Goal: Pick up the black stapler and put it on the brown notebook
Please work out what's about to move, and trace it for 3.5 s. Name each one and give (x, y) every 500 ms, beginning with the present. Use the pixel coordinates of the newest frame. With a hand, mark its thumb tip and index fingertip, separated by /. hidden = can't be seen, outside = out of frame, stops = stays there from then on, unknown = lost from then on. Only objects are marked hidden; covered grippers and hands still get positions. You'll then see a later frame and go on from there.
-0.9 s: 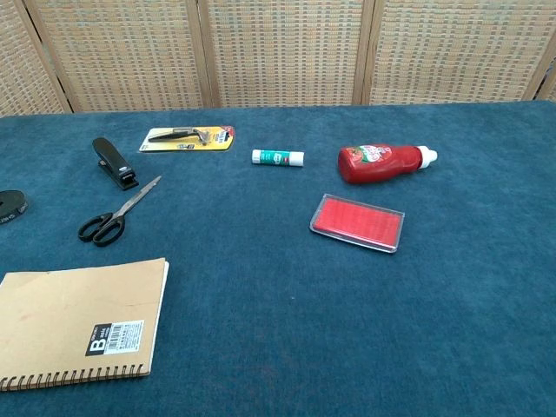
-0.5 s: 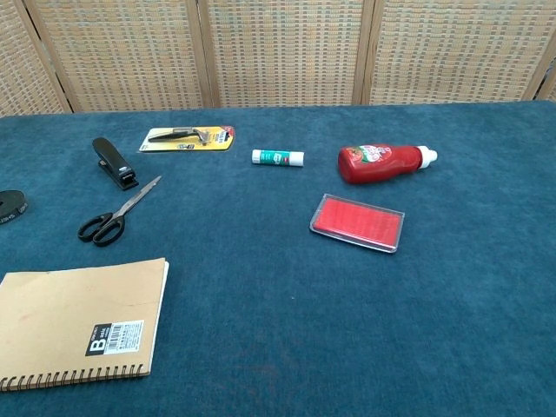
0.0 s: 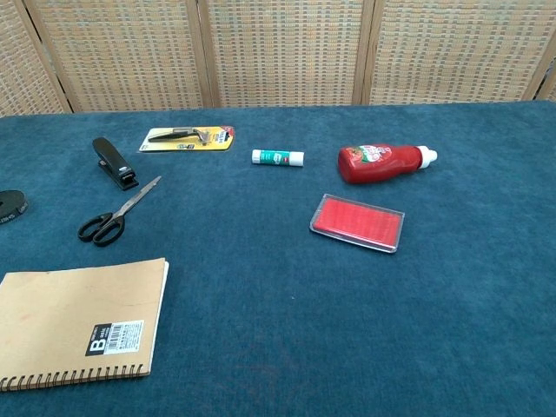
black stapler: (115, 163) (115, 163) (115, 163) (118, 151) (121, 144) (103, 224) (80, 296) (82, 310)
five-fingered robot hand: outside (62, 171)/(116, 116) (98, 179)/(127, 154) (114, 167)/(132, 152) (117, 163)/(137, 150) (91, 249)/(122, 234) (59, 319)/(114, 297) (54, 329)/(179, 271)

